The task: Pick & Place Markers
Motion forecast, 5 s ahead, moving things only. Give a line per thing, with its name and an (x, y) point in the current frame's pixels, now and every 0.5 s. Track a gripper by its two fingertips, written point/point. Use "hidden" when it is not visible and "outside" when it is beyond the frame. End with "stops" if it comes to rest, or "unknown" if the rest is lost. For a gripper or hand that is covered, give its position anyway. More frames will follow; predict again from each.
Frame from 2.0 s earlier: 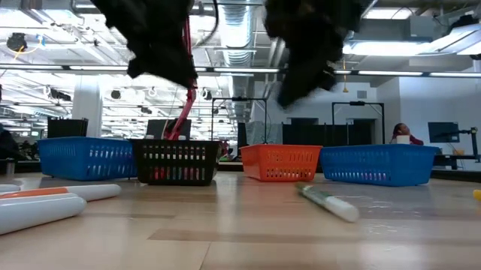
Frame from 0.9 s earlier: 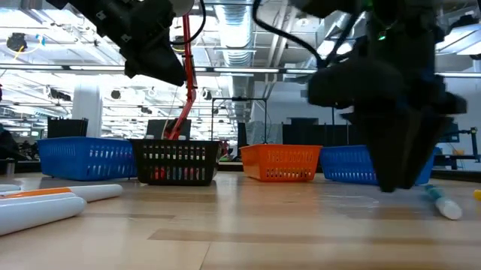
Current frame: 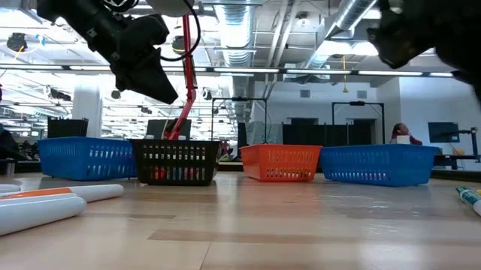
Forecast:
green-capped white marker: (473, 202) (468, 203) (450, 203) (428, 201) (415, 201) (409, 200) stops
yellow-capped highlighter: (479, 193) (479, 193) (467, 173) (403, 124) hidden hidden hidden hidden hidden hidden hidden
purple and white marker: hidden hidden hidden hidden hidden hidden hidden hidden hidden (427, 103) (313, 125)
robot's left gripper: (172, 102)/(175, 99) (173, 102)/(175, 98) (173, 101)/(176, 97) (175, 100)/(178, 95) (176, 98)/(179, 94) (176, 98)/(179, 94) (175, 100)/(178, 96) (178, 97)/(181, 92) (179, 96)/(182, 91) (181, 94)/(184, 89) (182, 92)/(185, 87)
robot's right gripper: outside outside outside (352, 95)/(354, 96) (350, 132)/(352, 130) (367, 141)/(374, 137) outside outside outside outside (274, 100)/(277, 102)

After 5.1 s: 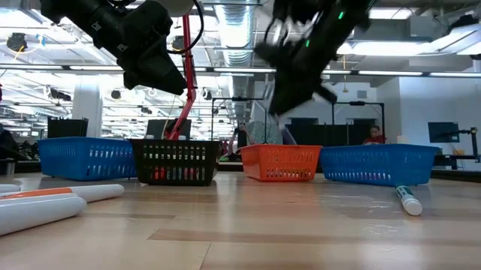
green-capped white marker: (409, 200) (409, 200) (409, 200) (405, 199) (387, 191) (369, 183) hidden hidden hidden hidden hidden
purple and white marker: (284, 130) (279, 142) hidden hidden hidden hidden hidden hidden hidden hidden hidden
robot's left gripper: (182, 92)/(185, 87) (179, 98)/(181, 94) (179, 98)/(182, 93) (180, 97)/(183, 92) (180, 96)/(183, 91) (180, 96)/(184, 91) (180, 96)/(184, 91) (182, 94)/(185, 89) (182, 94)/(185, 89) (183, 93)/(186, 88) (168, 66)/(168, 54)
robot's right gripper: (270, 114)/(273, 116) (268, 132)/(273, 135) (286, 64)/(286, 78) (396, 75)/(376, 88) (412, 172)/(387, 171) (409, 213)/(391, 209) (296, 101)/(295, 103) (283, 144)/(285, 145) (279, 156)/(283, 157) (252, 95)/(257, 100) (290, 67)/(293, 71)

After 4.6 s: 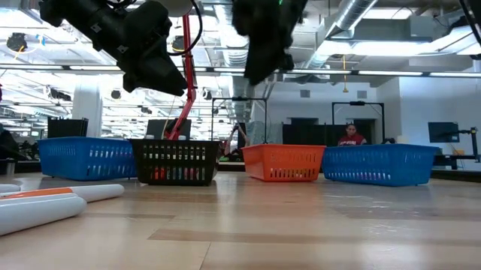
pink-capped highlighter: (8, 188) (8, 188) (8, 188) (8, 188) (6, 189) (19, 170) (71, 132) (120, 115) (140, 100) (156, 96) (158, 96)
robot's left gripper: (183, 93)/(186, 88) (158, 55)/(156, 41) (44, 61)/(34, 42) outside outside outside (74, 132)/(72, 130) (128, 109)/(126, 108) (142, 100)/(141, 99) (162, 97)/(161, 96) (163, 97)/(163, 95)
robot's right gripper: (248, 78)/(252, 84) (299, 67)/(301, 72) (299, 69)/(298, 77) (298, 58)/(296, 67) (296, 61)/(295, 69) (297, 62)/(295, 71) (266, 54)/(265, 62) (182, 88)/(183, 99) (162, 81)/(163, 94) (162, 85)/(164, 92) (163, 89)/(164, 92)

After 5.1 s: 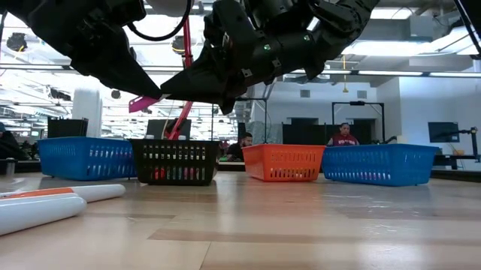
pink-capped highlighter: (158, 96) (198, 82) (230, 70) hidden hidden hidden hidden hidden hidden hidden hidden
robot's left gripper: (163, 97)/(163, 95) (166, 94)/(165, 91) (166, 95)/(164, 91) (165, 95)/(164, 92) (167, 94)/(165, 90) (167, 93)/(166, 88) (166, 94)/(164, 90) (166, 94)/(164, 90) (167, 93)/(164, 90) (171, 95)/(170, 92) (175, 97)/(175, 95)
robot's right gripper: (163, 90)/(164, 92) (174, 90)/(175, 93) (259, 60)/(259, 62) (361, 104)/(363, 104) (371, 122)/(375, 122) (418, 120)/(425, 126) outside outside outside outside outside

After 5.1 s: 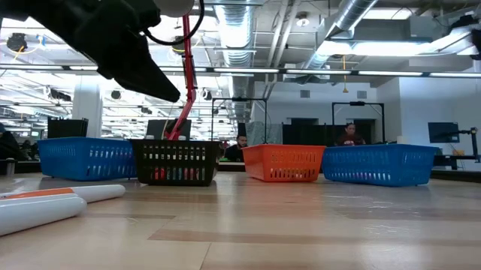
orange-capped highlighter: hidden hidden hidden (479, 189) (479, 188) (459, 171) (410, 123) (366, 142) hidden hidden hidden
robot's left gripper: (177, 99)/(178, 97) (180, 101)/(180, 99) (175, 103)/(174, 99) (176, 104)/(174, 99) (176, 103)/(174, 99) (176, 104)/(174, 99) (176, 103)/(174, 99) (176, 103)/(175, 99) (176, 104)/(174, 100) (158, 130)/(155, 127) (168, 113)/(165, 106)
robot's right gripper: outside (468, 133)/(471, 133) outside outside outside outside (391, 124)/(394, 126) (363, 146)/(367, 146) (397, 123)/(406, 126) outside outside

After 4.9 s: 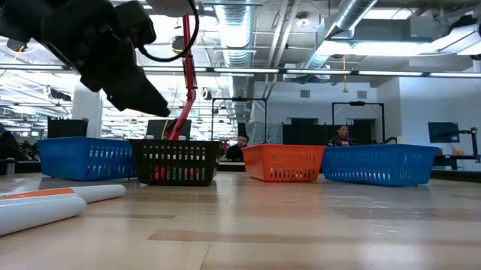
teal marker: hidden hidden hidden hidden (374, 97) (260, 74) (204, 85) (185, 119) hidden hidden hidden
robot's left gripper: (167, 115)/(164, 108) (169, 112)/(166, 105) (170, 111)/(167, 104) (170, 110)/(167, 104) (172, 107)/(169, 100) (190, 91)/(190, 83) (195, 87)/(196, 77) (193, 85)/(193, 74) (185, 79)/(182, 66) (31, 60)/outside outside
robot's right gripper: outside outside outside outside (346, 80)/(350, 84) (219, 29)/(221, 35) (204, 59)/(207, 64) (179, 102)/(182, 109) (193, 79)/(198, 98) (245, 62)/(245, 79) (247, 57)/(246, 75)

